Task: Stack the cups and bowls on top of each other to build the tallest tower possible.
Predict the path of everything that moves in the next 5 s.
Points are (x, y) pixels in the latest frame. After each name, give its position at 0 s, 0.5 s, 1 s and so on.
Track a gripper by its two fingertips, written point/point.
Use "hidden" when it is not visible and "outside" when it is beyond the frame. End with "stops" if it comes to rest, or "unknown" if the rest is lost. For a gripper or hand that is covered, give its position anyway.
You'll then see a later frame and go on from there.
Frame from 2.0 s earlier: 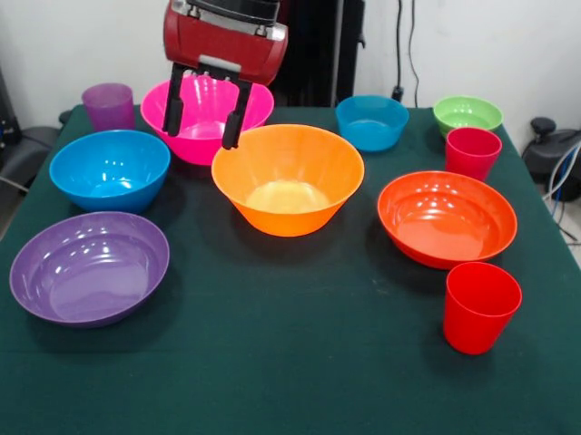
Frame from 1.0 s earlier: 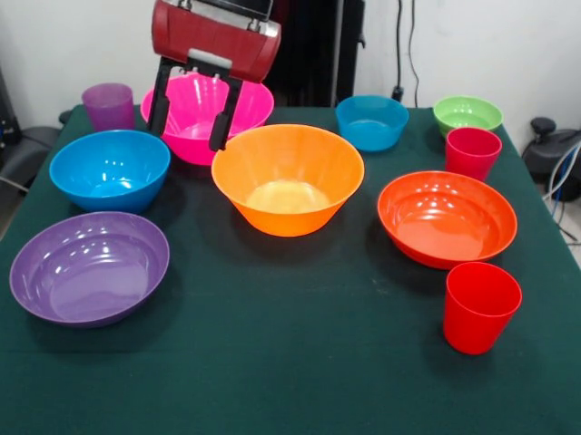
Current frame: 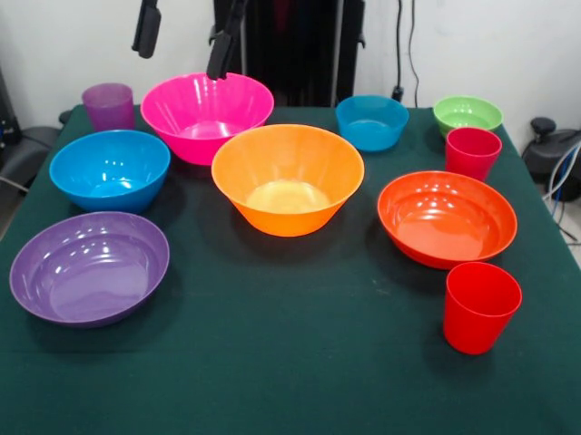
gripper: (213, 75)/(159, 58) (177, 71)/(123, 53) (176, 83)/(124, 65) (185, 129)/(134, 113) (196, 183)/(151, 171) (203, 198)/(164, 188) (189, 184)/(153, 174) (158, 174)/(121, 163) (152, 175)/(117, 164) (156, 181)/(122, 171) (161, 186)/(129, 176)

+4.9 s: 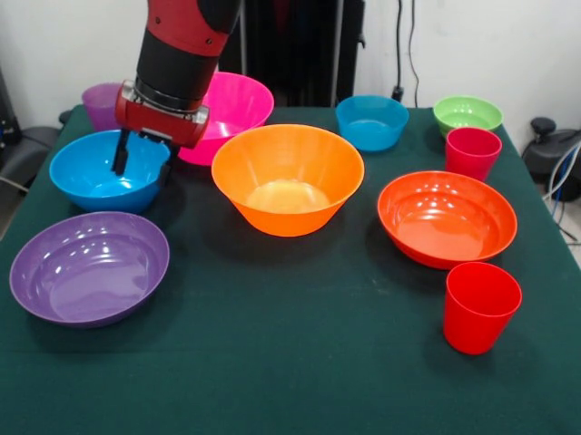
large blue bowl: (110, 171) (110, 171) (110, 171) (110, 171) (110, 171) (110, 171) (100, 171) (94, 171) (90, 169) (74, 153) (52, 123)
gripper: (160, 185)/(128, 175) (165, 191)/(134, 183) (169, 195)/(138, 187) (172, 197)/(142, 189) (176, 199)/(146, 191) (171, 195)/(143, 187) (161, 190)/(144, 185) (148, 185)/(148, 185) (145, 183)/(145, 183) (132, 170)/(132, 170) (112, 142)/(112, 142)

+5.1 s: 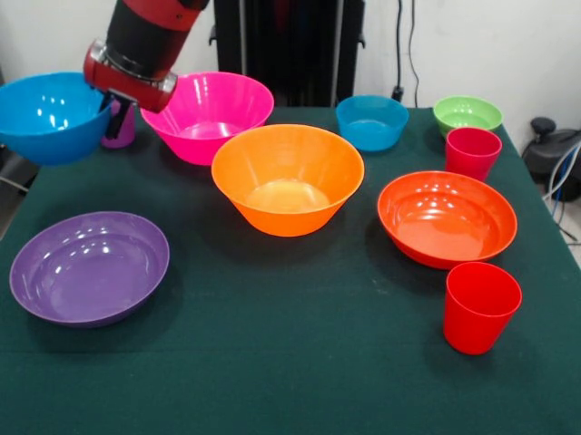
large blue bowl: (47, 117) (48, 81) (63, 53) (51, 39) (42, 42) (71, 73) (138, 127) (192, 174) (217, 201) (231, 244) (257, 311)
gripper: (109, 136)/(109, 136) (111, 95)/(111, 95) (130, 75)/(130, 75) (121, 64)/(121, 64) (109, 61)/(109, 61) (152, 101)/(152, 101) (227, 156)/(227, 156) (275, 196)/(275, 196) (294, 222)/(294, 222) (305, 260)/(305, 260) (335, 325)/(335, 325)

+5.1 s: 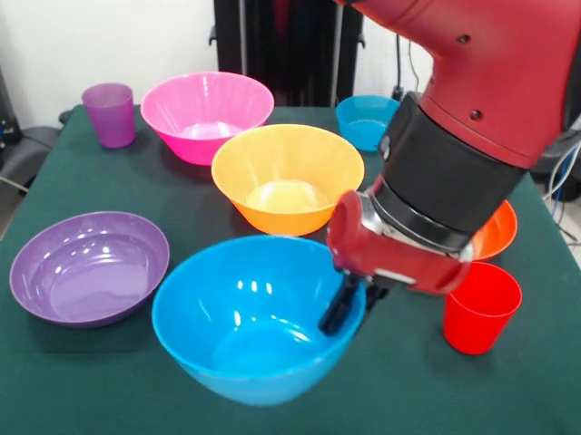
large blue bowl: (260, 318) (277, 347) (271, 349) (259, 349) (238, 349) (219, 343) (209, 332) (214, 320) (227, 314) (241, 314) (242, 314)
gripper: (342, 335)/(342, 335) (360, 362)/(360, 362) (348, 363)/(348, 363) (335, 362)/(335, 362) (316, 365)/(316, 365) (285, 360)/(285, 360) (275, 350)/(275, 350) (276, 339)/(276, 339) (292, 335)/(292, 335) (303, 335)/(303, 335) (303, 335)/(303, 335)

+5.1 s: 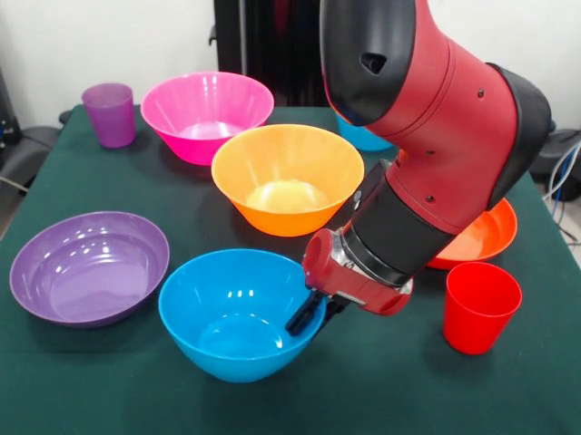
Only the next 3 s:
large blue bowl: (242, 314) (241, 320) (237, 332) stops
gripper: (303, 335)/(303, 335) (300, 336)/(300, 336) (307, 340)/(288, 333) (311, 342)/(280, 330) (309, 342)/(278, 330) (319, 329)/(285, 315) (347, 290)/(307, 273)

